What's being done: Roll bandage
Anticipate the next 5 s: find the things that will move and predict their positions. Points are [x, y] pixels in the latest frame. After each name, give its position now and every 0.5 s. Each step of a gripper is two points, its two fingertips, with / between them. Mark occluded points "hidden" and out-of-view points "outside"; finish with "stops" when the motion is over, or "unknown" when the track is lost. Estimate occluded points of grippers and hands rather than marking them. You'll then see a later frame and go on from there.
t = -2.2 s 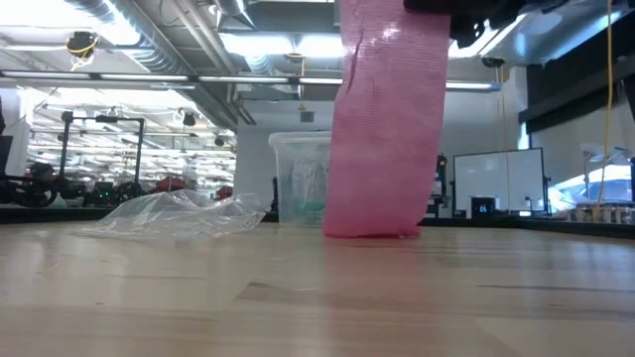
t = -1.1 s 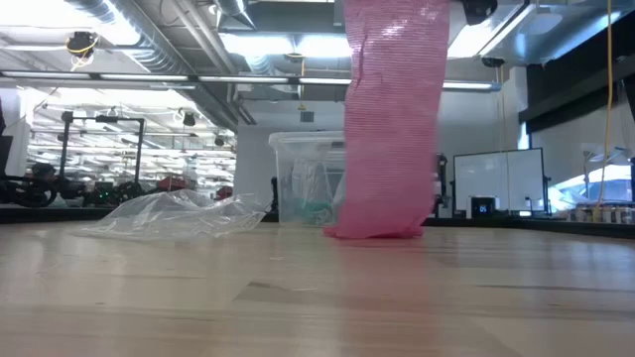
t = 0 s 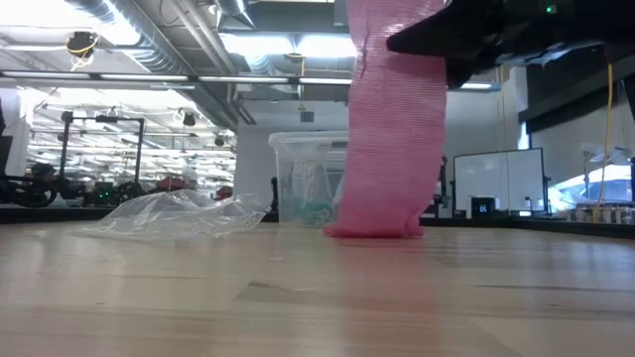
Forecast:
pink bandage: [394, 109] [453, 119] [513, 128] [570, 164] [548, 146] hidden [385, 12] hidden [378, 22] [371, 24] [362, 28]
robot's right gripper: [388, 45]/[385, 63] outside outside outside outside outside outside outside [360, 47]/[362, 49] [378, 67]/[384, 83] [362, 51]/[372, 70]

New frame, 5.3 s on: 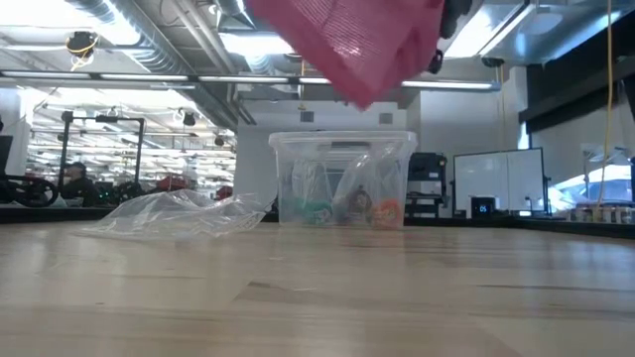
pink bandage: [357, 30] [361, 44] [349, 55] [372, 59] [375, 64] [387, 53] [398, 40] [389, 46] [391, 46] [397, 52] [430, 16]
robot's left gripper: outside outside outside [342, 2]/[343, 1] outside outside outside outside outside outside outside
robot's right gripper: [391, 51]/[393, 79] [388, 49]/[391, 75] [416, 9]/[408, 43] outside/[437, 19] outside/[474, 31] [479, 9]/[456, 45] [454, 40]/[434, 69] outside/[446, 41] outside/[411, 26] outside outside

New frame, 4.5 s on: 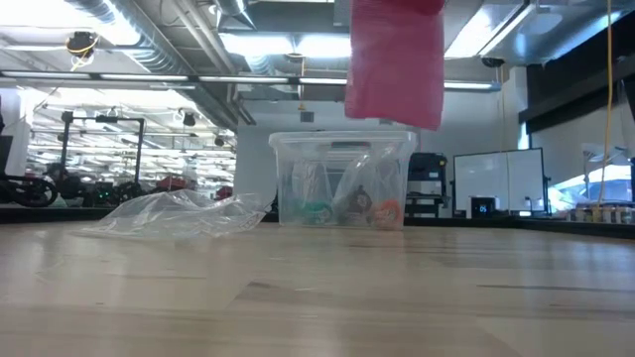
pink bandage: [397, 52] [430, 16] [433, 38] [428, 76] [424, 115] [424, 115] [420, 112] [413, 108] [411, 109] [410, 112] [409, 114]
robot's right gripper: outside outside [441, 31]/[439, 41] [518, 5]/[501, 36] outside outside outside outside outside outside outside

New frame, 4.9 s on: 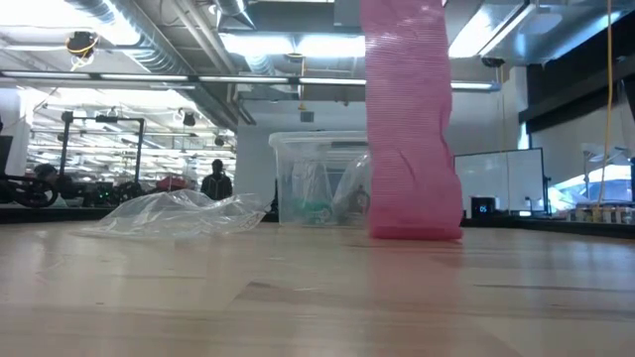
pink bandage: [410, 114] [408, 114] [399, 113] [396, 113] [396, 113] [397, 113] [400, 113] [434, 114] [494, 99] [593, 26] hidden
robot's right gripper: outside outside outside outside outside/[391, 7] outside/[375, 4] outside outside outside outside outside

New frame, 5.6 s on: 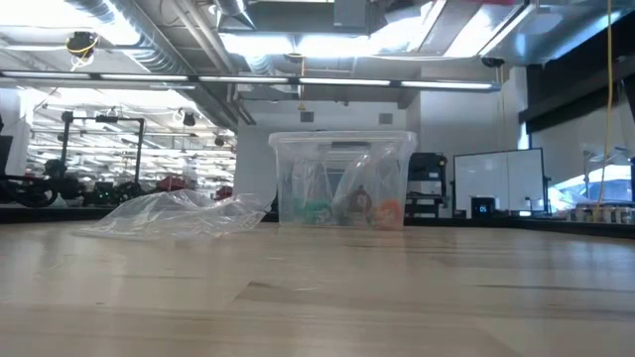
pink bandage: hidden hidden [379, 18] [401, 30] [417, 51] [427, 71] [432, 67] [435, 57] [430, 70] [425, 83] [434, 72]
robot's left gripper: outside outside outside outside [359, 5]/[359, 5] [357, 14]/[358, 14] [355, 17]/[356, 17] [357, 17]/[357, 16] [375, 39]/[375, 39] [377, 47]/[378, 46] [386, 36]/[387, 36]
robot's right gripper: outside outside [355, 57]/[356, 63] [359, 52]/[358, 75] [370, 59]/[367, 81] outside/[350, 46] outside/[388, 26] outside/[374, 10] outside/[390, 31] outside/[447, 32] outside

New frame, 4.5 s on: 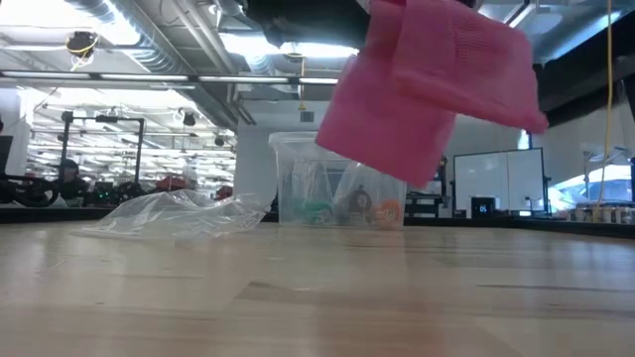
pink bandage: [425, 83] [434, 72] [439, 64] [440, 61] [443, 48] [449, 30] [425, 10] [430, 32] [418, 61] [407, 90] [396, 119]
robot's left gripper: [377, 47]/[378, 46] [386, 36]/[387, 36] [391, 33]/[392, 32] [393, 27]/[394, 27] [394, 27]/[395, 26] [392, 2]/[393, 1] outside outside outside outside outside
robot's right gripper: outside/[447, 32] outside outside/[619, 97] [574, 49]/[525, 94] outside outside [405, 1]/[406, 1] [420, 78]/[420, 78] [420, 88]/[422, 86] [448, 44]/[450, 44] outside/[467, 2]

